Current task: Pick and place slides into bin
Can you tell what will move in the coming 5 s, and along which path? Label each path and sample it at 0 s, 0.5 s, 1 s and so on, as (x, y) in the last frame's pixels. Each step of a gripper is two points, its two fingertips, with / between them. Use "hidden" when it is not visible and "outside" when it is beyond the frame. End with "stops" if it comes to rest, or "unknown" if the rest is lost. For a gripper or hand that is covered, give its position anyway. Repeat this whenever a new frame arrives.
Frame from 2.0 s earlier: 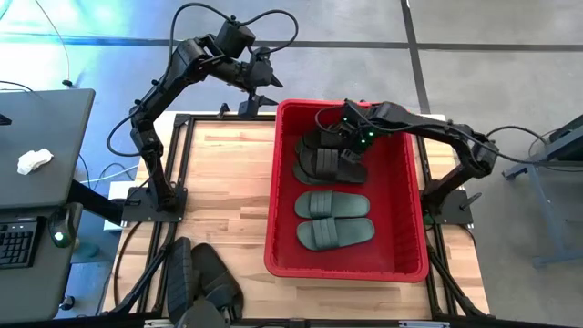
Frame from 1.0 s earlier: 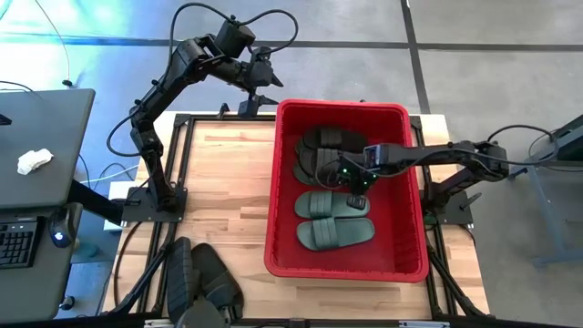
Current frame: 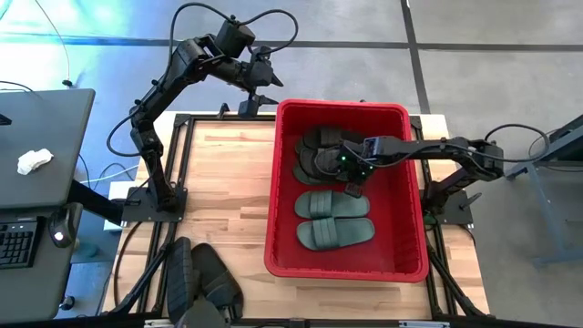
robot's left gripper: (282, 88)/(279, 104) (282, 88)/(279, 104) (283, 87)/(279, 103) (283, 87)/(279, 103) (283, 87)/(279, 103) (283, 87)/(279, 103) (283, 87)/(279, 104) (282, 88)/(279, 104) (268, 111)/(263, 125) (270, 128)/(268, 143) (240, 156)/(241, 172)
robot's right gripper: (349, 178)/(349, 178) (350, 190)/(350, 190) (351, 186)/(351, 186) (351, 176)/(351, 176) (349, 180)/(349, 180) (343, 173)/(343, 173) (336, 174)/(336, 174) (338, 173)/(338, 173) (348, 165)/(348, 165) (360, 139)/(360, 139) (375, 146)/(375, 146)

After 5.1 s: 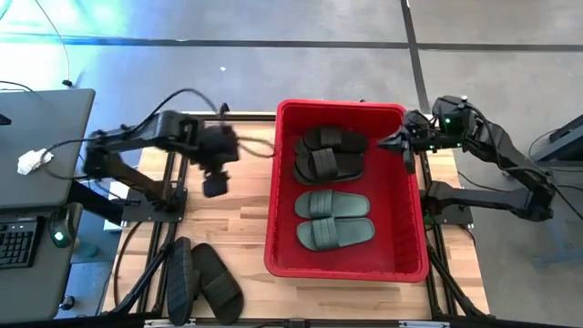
black slide sandal: (217, 283) (217, 283) (217, 283) (217, 283) (217, 283) (217, 283) (218, 285) (220, 286) (224, 287) (233, 287) (240, 248)
robot's left gripper: (228, 162)/(230, 178) (207, 221)/(204, 234) (218, 254)/(217, 267) (220, 278)/(222, 290) (214, 273)/(218, 286) (216, 275)/(219, 288) (223, 281)/(225, 294) (224, 285)/(225, 288) (227, 290)/(227, 291) (225, 312)/(225, 312) (234, 280)/(234, 280)

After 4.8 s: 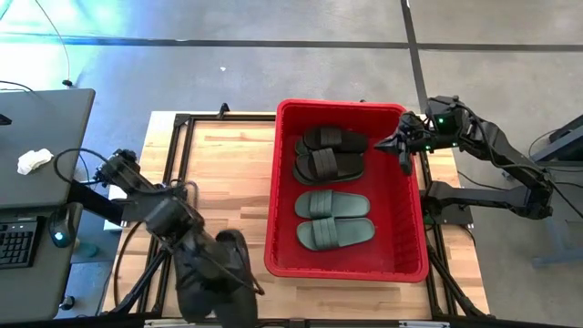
black slide sandal: (235, 285) (247, 191) (261, 121) (276, 117) (278, 116) (281, 115) (291, 118) (304, 126) (308, 133) (312, 140) (312, 144)
robot's left gripper: (228, 305)/(228, 305) (250, 220)/(250, 220) (274, 140)/(274, 140) (291, 137)/(291, 137) (294, 136)/(294, 136) (296, 136)/(296, 136) (292, 146)/(293, 155) (295, 155)/(295, 177) (304, 120)/(306, 144) (316, 105)/(319, 128) (319, 119)/(320, 141)
robot's right gripper: (373, 147)/(373, 147) (371, 139)/(371, 139) (360, 145)/(360, 143) (331, 143)/(333, 128) (318, 147)/(319, 133) (313, 133)/(313, 132) (320, 128)/(320, 126) (345, 127)/(345, 126) (350, 125)/(351, 124) (335, 122)/(335, 121) (321, 121)/(321, 120)

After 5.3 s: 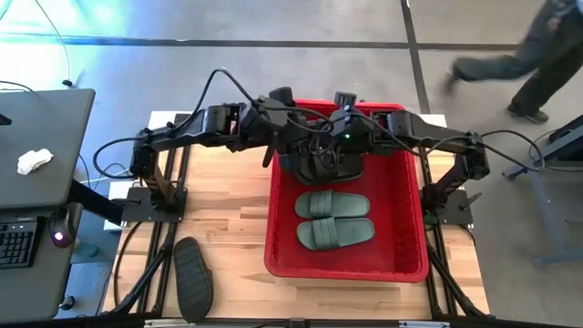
black slide sandal: (312, 147) (312, 147) (312, 147) (309, 144) (296, 131) (297, 113) (301, 94) (307, 92) (312, 95) (312, 96) (309, 103)
robot's left gripper: (311, 115)/(314, 136) (311, 118)/(312, 130) (311, 122)/(311, 129) (311, 124)/(311, 129) (311, 113)/(312, 118) (294, 85)/(296, 91) (293, 63)/(295, 69) (305, 63)/(307, 69) (308, 64)/(310, 70) (308, 64)/(310, 70) (309, 71)/(314, 88)
robot's right gripper: (319, 125)/(319, 123) (318, 126)/(318, 124) (317, 129)/(318, 126) (320, 136)/(322, 127) (354, 121)/(358, 105) (348, 129)/(350, 115) (332, 132)/(330, 121) (315, 132)/(310, 123) (307, 129)/(301, 118) (299, 128)/(297, 124) (294, 130)/(293, 127)

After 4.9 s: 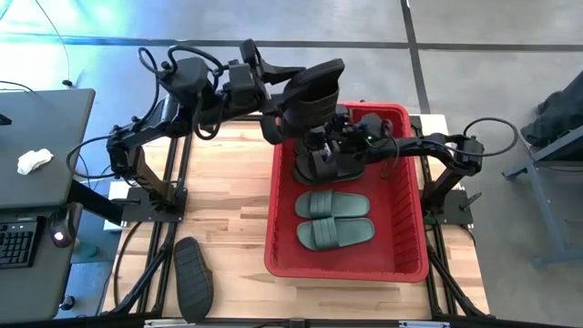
black slide sandal: (310, 101) (306, 108) (301, 102) (296, 91) (325, 108) (355, 163) (349, 212) (338, 228) (334, 238) stops
robot's left gripper: (309, 70)/(313, 83) (298, 70)/(306, 100) (273, 54)/(286, 91) (239, 51)/(252, 88) (237, 67)/(248, 102) (238, 75)/(247, 109) (248, 78)/(257, 110) (248, 72)/(257, 103) (253, 75)/(261, 106) (253, 82)/(260, 112) (255, 91)/(261, 120)
robot's right gripper: (295, 129)/(294, 126) (293, 127)/(292, 125) (291, 127)/(290, 124) (293, 118)/(293, 116) (341, 128)/(341, 126) (394, 177)/(394, 176) (392, 217)/(392, 216) (371, 233)/(372, 232) (365, 241)/(366, 240) stops

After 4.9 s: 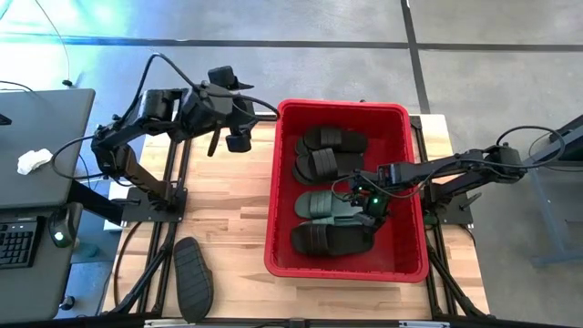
black slide sandal: (332, 240) (332, 240) (335, 241) (342, 242) (343, 241) (343, 244) stops
robot's left gripper: (253, 87)/(260, 116) (259, 100)/(263, 128) (260, 103)/(263, 131) (260, 104)/(264, 132) (260, 109)/(264, 136) stops
robot's right gripper: (363, 240)/(365, 239) (362, 237)/(369, 234) (365, 233)/(374, 229) (365, 216)/(373, 208) (367, 211)/(374, 201) (368, 212)/(366, 200) (370, 221)/(366, 211) (367, 228)/(364, 219) (368, 230)/(366, 221) (363, 231)/(362, 221) (365, 234)/(363, 225)

